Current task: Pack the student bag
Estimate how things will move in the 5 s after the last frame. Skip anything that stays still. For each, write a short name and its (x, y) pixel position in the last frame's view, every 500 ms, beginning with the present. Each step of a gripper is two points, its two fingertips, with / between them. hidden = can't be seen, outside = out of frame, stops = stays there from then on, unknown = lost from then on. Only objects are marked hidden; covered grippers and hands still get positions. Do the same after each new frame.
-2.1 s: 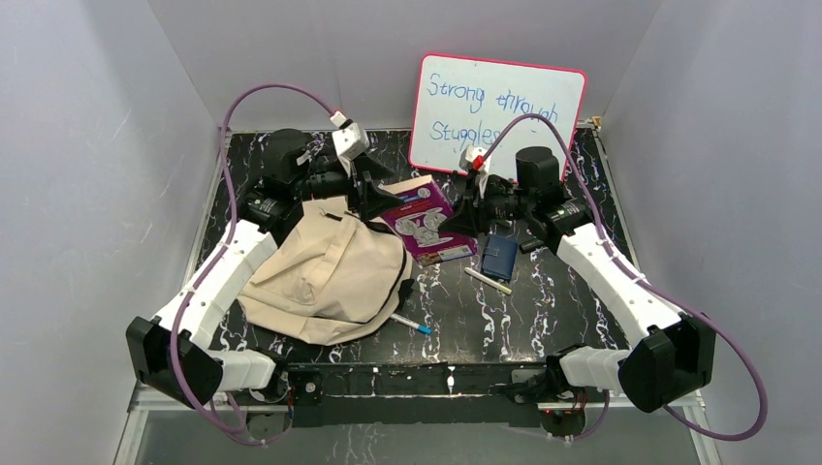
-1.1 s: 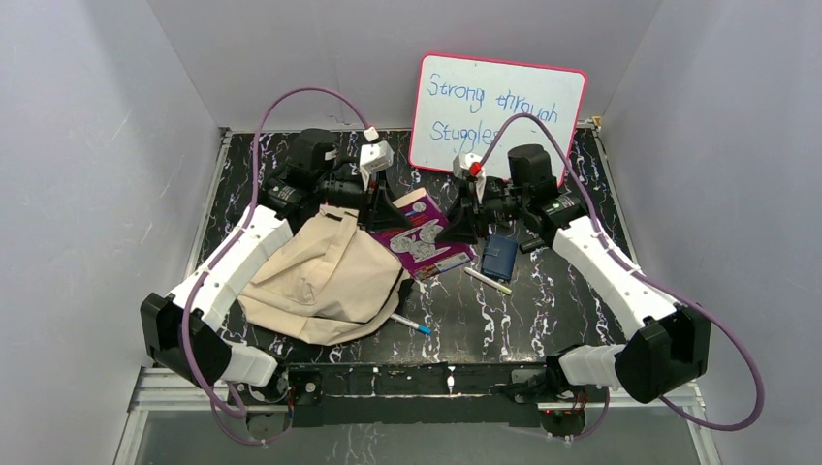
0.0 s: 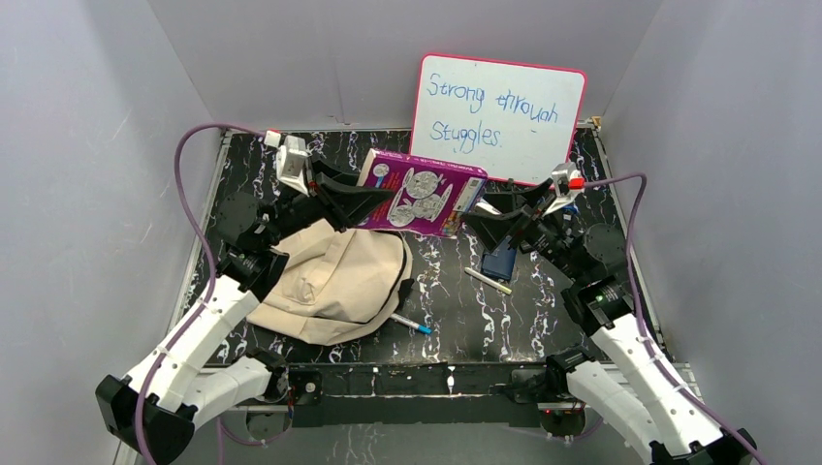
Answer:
purple book: (420, 194) (423, 199) (428, 194) (426, 193) (456, 181) (489, 200) (496, 210) (496, 215) (487, 219) (461, 225) (418, 236)
robot's left gripper: (391, 181)/(394, 189) (390, 185)/(391, 195) (394, 180)/(394, 189) (393, 178)/(394, 188) (370, 178)/(394, 192) (357, 235)/(388, 244) (380, 262)/(409, 278) (384, 270)/(399, 279) (385, 258)/(388, 260) (348, 220)/(350, 221) (334, 199)/(337, 200)
robot's right gripper: (463, 212)/(483, 194) (454, 211)/(459, 186) (447, 205)/(444, 190) (445, 204)/(444, 195) (460, 186)/(465, 184) (497, 212)/(505, 214) (499, 218)/(508, 220) (500, 221)/(508, 223) (496, 226)/(504, 227) (467, 229)/(473, 231) (428, 244)/(431, 247)

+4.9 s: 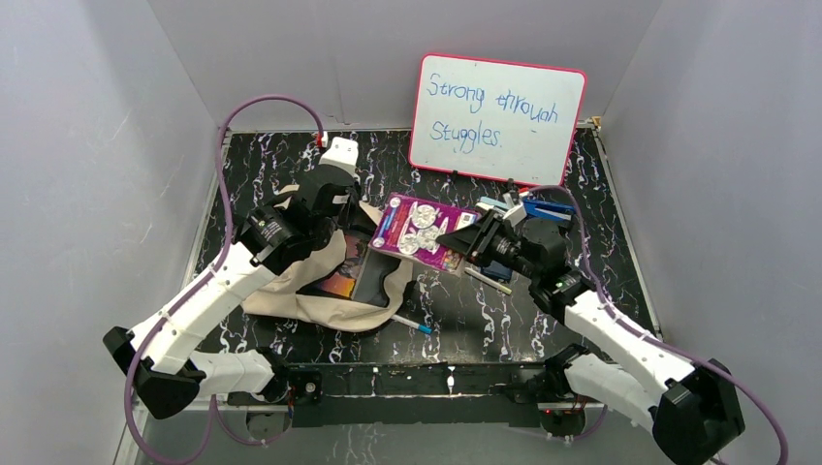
purple book: (424, 232) (383, 259) (367, 242) (348, 236) hidden hidden hidden hidden hidden hidden hidden
robot's left gripper: (334, 199)/(337, 200) (338, 199)/(341, 200) (344, 202)/(347, 203) (343, 200)/(346, 201) (342, 202)/(345, 203) (342, 202)/(345, 203) (342, 203)/(345, 204) (343, 203)/(346, 204) (357, 216)/(360, 217) (371, 232)/(380, 236) (331, 228)/(360, 230)
robot's right gripper: (437, 238)/(441, 242) (396, 260)/(401, 263) (370, 245)/(374, 248) (338, 239)/(342, 243) (329, 251)/(333, 254) (324, 249)/(338, 254) (331, 248)/(353, 255) (351, 244)/(374, 249) (383, 234)/(409, 239) (424, 252)/(455, 257) (408, 265)/(439, 268)

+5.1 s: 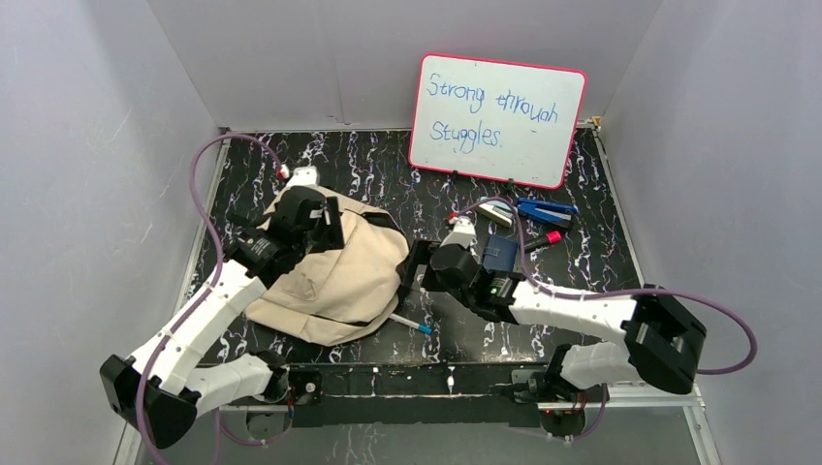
beige backpack: (329, 267) (329, 266) (347, 253) (352, 254) (360, 253) stops
robot's left gripper: (310, 234)/(340, 232) (281, 277)/(308, 264) (293, 283)/(321, 268) (296, 301)/(326, 280) (305, 308)/(330, 284) (297, 259)/(319, 234) (287, 222)/(312, 199) (337, 214)/(368, 207) (347, 235)/(379, 232) (354, 232)/(383, 237) (386, 289)/(412, 318)
robot's right gripper: (400, 266)/(431, 269) (383, 262)/(400, 267) (401, 215)/(401, 215) (412, 221)/(412, 221) (415, 229)/(415, 229) (391, 254)/(396, 254) (390, 274)/(414, 271) (434, 242)/(453, 240) (434, 274)/(445, 272) (438, 270)/(455, 263) (445, 253)/(464, 246)

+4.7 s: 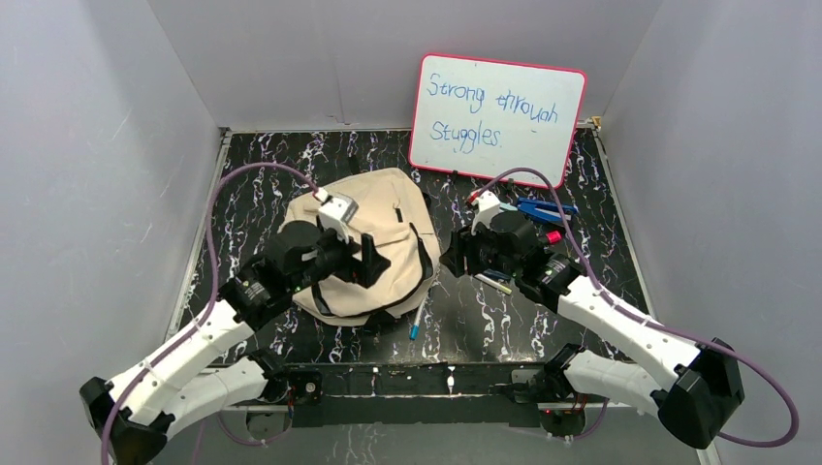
robot's left gripper: (363, 247)/(391, 262) (377, 291)/(401, 321) (367, 273)/(374, 278) (350, 232)/(353, 232) (344, 233)/(347, 234) (349, 237)/(351, 238) (363, 247)/(365, 248) (380, 286)/(383, 287) (375, 279)/(391, 288) (362, 247)/(387, 252) (331, 254)/(362, 252)
robot's right gripper: (440, 257)/(458, 250) (450, 252)/(470, 246) (449, 261)/(474, 251) (412, 294)/(422, 270) (378, 305)/(379, 274) (374, 299)/(372, 286) (374, 306)/(374, 306) (379, 322)/(379, 322) (380, 325)/(379, 315) (384, 303)/(386, 290) (429, 243)/(447, 235)

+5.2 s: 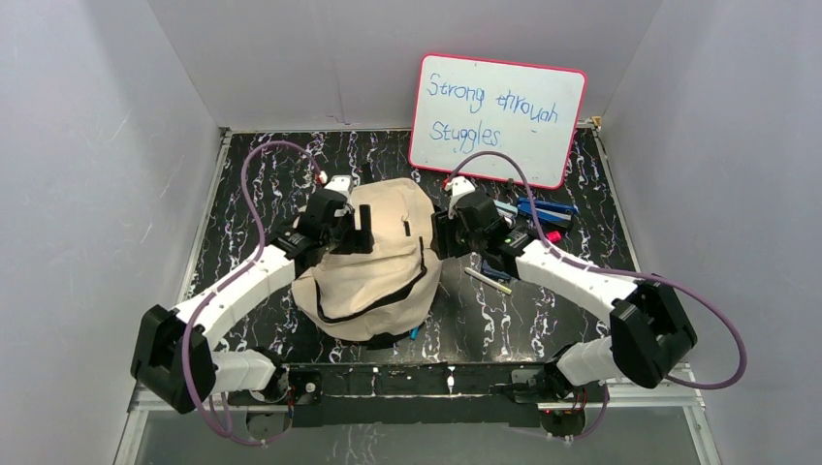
beige backpack: (366, 261) (365, 262) (351, 262) stops
white pen with blue cap: (419, 316) (419, 316) (397, 315) stops
robot's left gripper: (343, 239)/(373, 240) (359, 238)/(388, 242) (343, 228)/(372, 231) (360, 225)/(388, 231) (389, 258)/(412, 266) (391, 269)/(409, 276) (390, 271)/(403, 276) (392, 271)/(397, 273) (393, 270)/(395, 271) (384, 269)/(387, 270) (380, 275)/(383, 276)
robot's right gripper: (431, 246)/(449, 240) (428, 270)/(434, 268) (390, 304)/(402, 297) (429, 255)/(447, 251) (428, 250)/(447, 248) (427, 250)/(445, 248) (426, 252)/(446, 251) (427, 254)/(447, 252) (427, 252)/(449, 250) (422, 248)/(442, 247) (405, 267)/(418, 266)

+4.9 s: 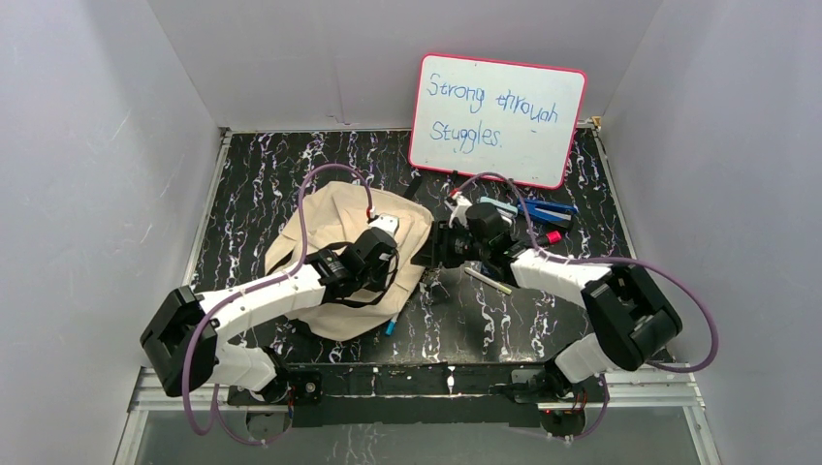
robot's left gripper: (381, 276)/(383, 276) (380, 273)/(383, 274) (381, 274)/(384, 274) (381, 274)/(384, 275) (381, 274)/(384, 275) (379, 275)/(384, 277) (373, 280)/(387, 283) (377, 287)/(392, 293) (380, 282)/(391, 287) stops
robot's right gripper: (411, 260)/(423, 260) (392, 271)/(403, 271) (389, 266)/(396, 266) (386, 268)/(391, 268) (386, 270)/(391, 270) (386, 275)/(386, 275) (393, 280)/(393, 280) (392, 277)/(392, 277) stops

